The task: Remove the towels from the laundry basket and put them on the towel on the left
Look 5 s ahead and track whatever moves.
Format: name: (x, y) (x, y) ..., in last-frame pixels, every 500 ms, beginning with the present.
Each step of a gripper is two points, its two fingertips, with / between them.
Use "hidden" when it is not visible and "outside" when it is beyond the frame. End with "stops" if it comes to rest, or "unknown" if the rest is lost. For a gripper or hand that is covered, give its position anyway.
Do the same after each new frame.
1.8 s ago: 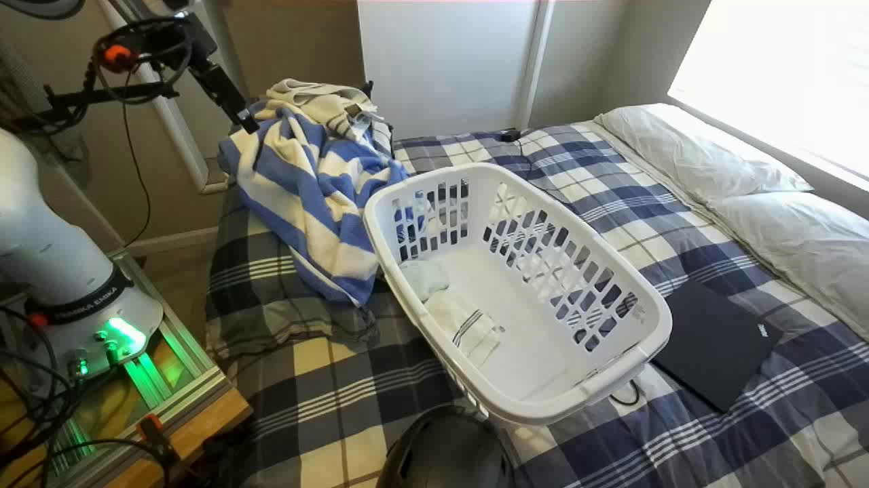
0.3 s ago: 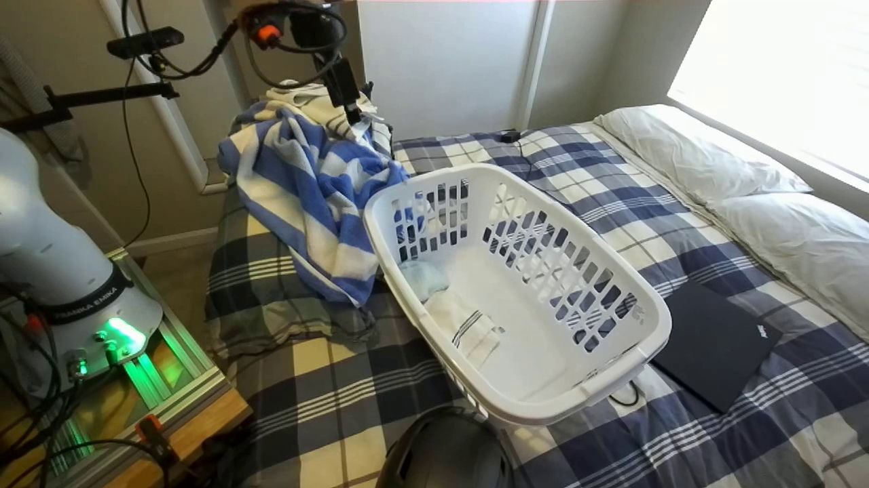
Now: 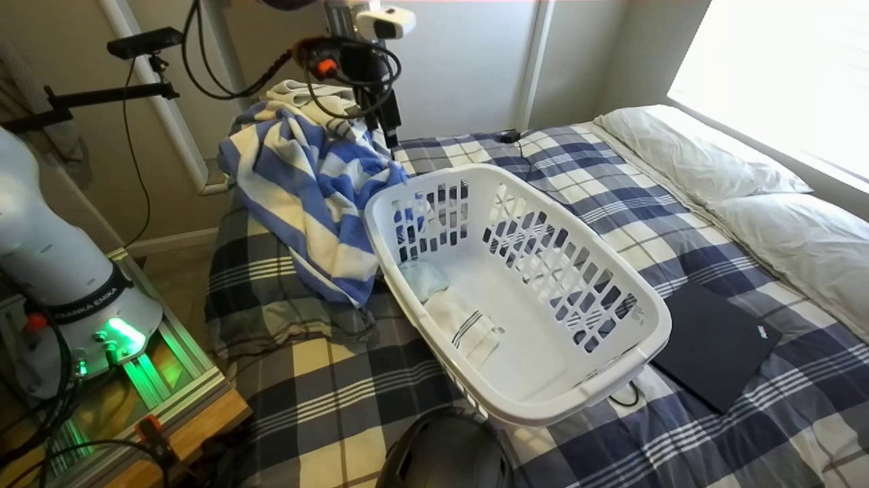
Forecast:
light blue towel: (424, 279) (424, 279) (424, 279) (424, 279) (424, 279) (424, 279) (424, 280) (424, 281) (424, 282) (429, 279) (439, 266)
gripper: (392, 144)/(374, 129) (420, 193)/(403, 173) (428, 220)/(412, 198) (429, 220)/(413, 197) (433, 241)/(417, 220) (435, 268)/(420, 246) (428, 283)/(416, 260) (432, 282)/(421, 259) (429, 286)/(421, 267) (426, 281)/(423, 274) (445, 260)/(444, 258)

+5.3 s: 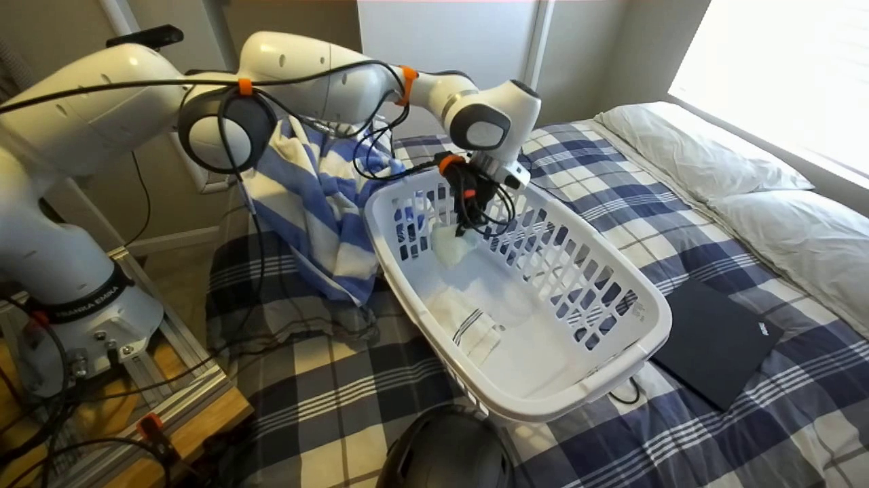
light blue towel: (452, 244) (449, 217) (435, 211) (430, 209) (421, 187) (398, 141) (356, 114) (317, 109) (309, 116) stops
gripper: (457, 238)/(456, 236) (460, 204)/(459, 202) (436, 199)/(434, 197) (436, 200)/(434, 199) (443, 175)/(441, 175) (409, 122)/(406, 122) (355, 96)/(353, 97) (308, 91)/(305, 92) (308, 99)/(290, 106) (321, 104)/(280, 110) (361, 97)/(319, 98)

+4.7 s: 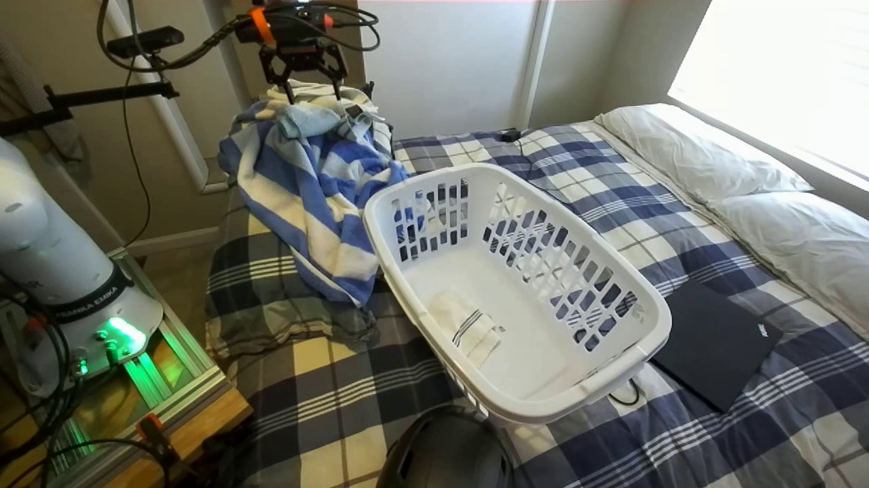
gripper: (338, 98)/(295, 103) (384, 108)/(343, 104) (423, 152)/(391, 138) (443, 199)/(423, 180) (449, 236)/(434, 215) (465, 256)/(446, 237) (468, 255)/(448, 236) (458, 273)/(440, 253) (458, 297)/(440, 275) (458, 308)/(441, 287) (454, 315)/(441, 299)

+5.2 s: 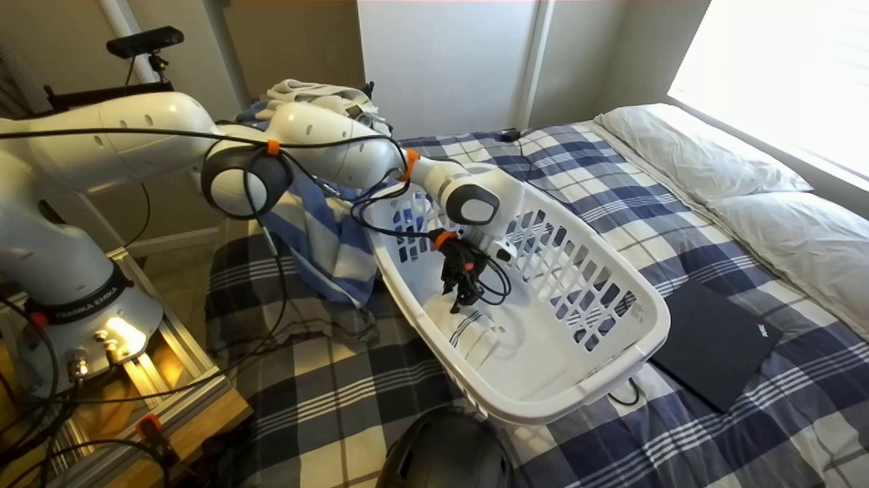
white towel with dark stripes: (462, 328) (463, 326) (478, 306) (493, 287) (490, 280) (488, 272) (488, 236) (467, 207) (431, 198) (416, 198) (403, 160)
gripper: (454, 313)/(444, 301) (457, 300)/(456, 299) (479, 282)/(477, 281) (500, 258)/(498, 257) (504, 249)/(502, 249) (497, 247)/(495, 247) (500, 215)/(498, 216) (478, 179)/(476, 179) (435, 170)/(434, 171) (418, 168)/(416, 169) (407, 137)/(406, 138)

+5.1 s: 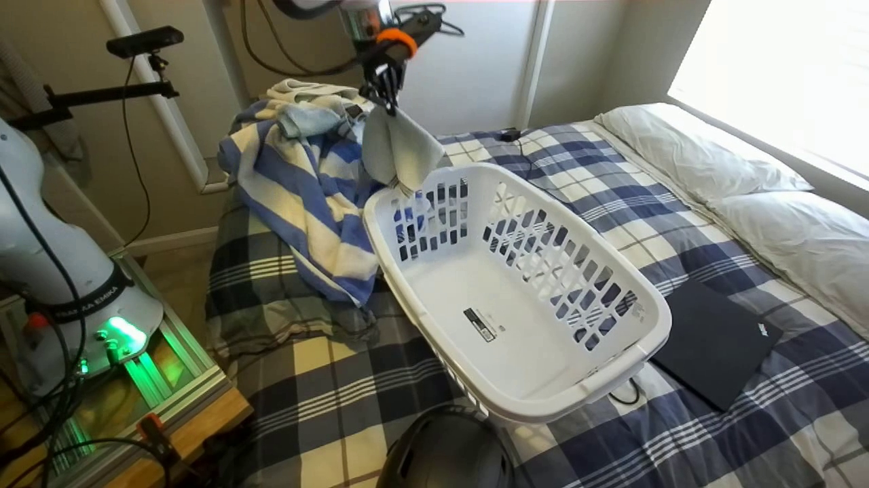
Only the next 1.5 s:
white towel with dark stripes: (399, 148) (365, 129) (330, 111) (307, 99)
gripper: (395, 114)/(394, 115) (332, 52)/(332, 54) (292, 48)/(292, 50) (269, 44)/(271, 60)

